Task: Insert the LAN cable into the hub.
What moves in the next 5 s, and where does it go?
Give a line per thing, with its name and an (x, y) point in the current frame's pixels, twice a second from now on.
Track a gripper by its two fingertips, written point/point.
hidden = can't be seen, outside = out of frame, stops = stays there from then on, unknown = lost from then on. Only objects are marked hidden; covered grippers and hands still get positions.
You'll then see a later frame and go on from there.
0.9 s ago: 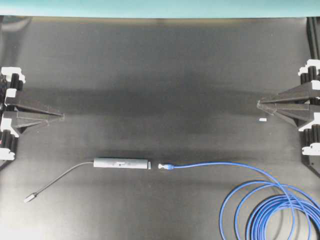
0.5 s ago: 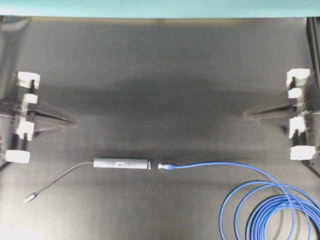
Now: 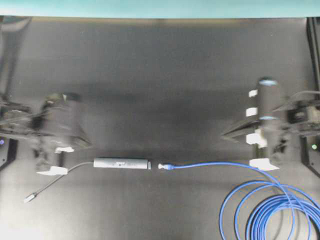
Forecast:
silver USB hub: (121, 163) (121, 163) (121, 163) (121, 163) (121, 163) (121, 163) (117, 162) (119, 156) (119, 155) (118, 155) (116, 155)
robot's left gripper: (98, 141)/(98, 144) (121, 146)/(119, 163) (119, 140)/(116, 167) (119, 144)/(116, 169) (117, 152)/(115, 175) (125, 159)/(124, 172) (131, 155)/(131, 166) (135, 149)/(134, 161) stops
robot's right gripper: (222, 135)/(222, 130) (201, 143)/(201, 139) (199, 145)/(199, 141) (199, 147)/(199, 143) (199, 147)/(199, 143) (199, 147)/(199, 143) (194, 148)/(194, 144) (184, 174)/(184, 147) (171, 178)/(170, 153) (167, 171)/(167, 163) (162, 168)/(162, 160)

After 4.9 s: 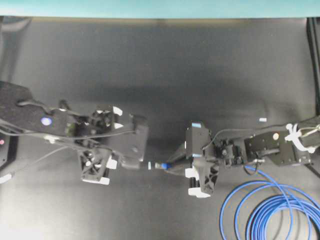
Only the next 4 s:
silver USB hub: (114, 155) (122, 155) (124, 154) (130, 154) (133, 154) (133, 155) (132, 156) stops
robot's left gripper: (132, 147)/(130, 160) (137, 148)/(134, 161) (139, 147)/(137, 160) (144, 148)/(141, 161) (149, 148)/(146, 161) (146, 149)/(144, 161) (144, 150)/(142, 162) (142, 139)/(137, 169) (118, 130)/(113, 162)
robot's right gripper: (164, 170)/(164, 162) (154, 165)/(154, 156) (154, 162)/(154, 153) (156, 161)/(156, 153) (154, 160)/(155, 151) (154, 160)/(155, 152) (163, 166)/(163, 153) (178, 175)/(178, 144) (219, 168)/(216, 136)

